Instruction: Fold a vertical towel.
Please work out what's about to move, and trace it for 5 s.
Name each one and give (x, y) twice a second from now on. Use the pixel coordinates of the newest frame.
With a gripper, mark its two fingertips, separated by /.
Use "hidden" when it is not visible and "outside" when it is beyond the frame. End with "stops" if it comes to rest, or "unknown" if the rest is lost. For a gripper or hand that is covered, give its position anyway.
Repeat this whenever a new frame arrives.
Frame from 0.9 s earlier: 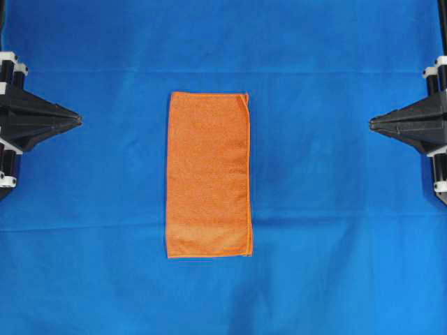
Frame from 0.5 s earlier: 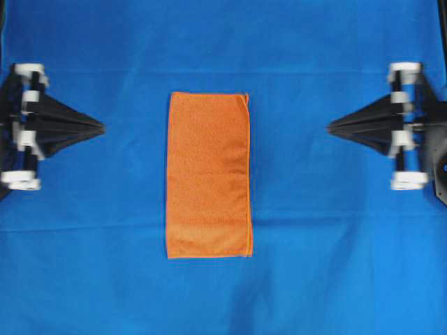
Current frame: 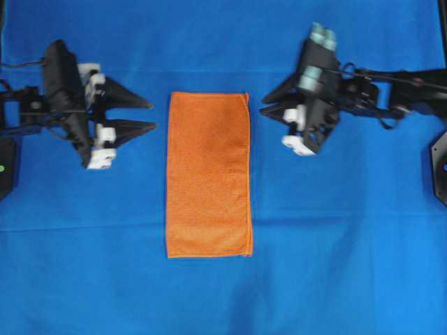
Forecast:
orange towel: (209, 175) (209, 175) (210, 174) (211, 173) (211, 169) (210, 172) (209, 195) (209, 208) stops
robot's left gripper: (150, 102)/(156, 130) (169, 89)/(181, 122) (179, 93)/(190, 122) (184, 106)/(186, 111) (185, 93)/(187, 98) (186, 100)/(188, 106) (175, 150)/(175, 156) (173, 211)/(172, 217) (176, 221)/(175, 228) (179, 212)/(169, 254) (163, 246)/(151, 277)
robot's right gripper: (259, 121)/(266, 93) (243, 114)/(256, 78) (240, 118)/(251, 85) (243, 108)/(247, 96) (244, 103)/(248, 91) (240, 109)/(244, 95) (246, 156)/(247, 141) (248, 207)/(248, 192) (245, 214)/(245, 199) (249, 243)/(246, 202) (259, 275)/(249, 232)

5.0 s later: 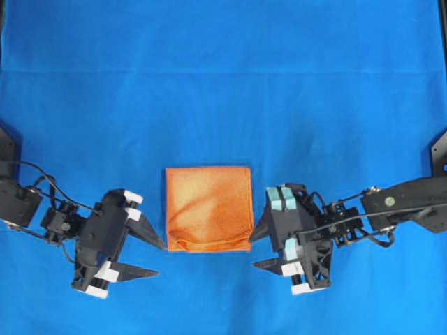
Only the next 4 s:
robot's left gripper: (164, 246)/(153, 277) (150, 230)/(136, 265) (100, 188)/(83, 229) (47, 133)/(38, 171) (50, 127)/(46, 161) stops
robot's right gripper: (259, 275)/(250, 232) (265, 253)/(254, 205) (327, 216)/(314, 164) (386, 169)/(379, 121) (382, 157)/(382, 114) stops

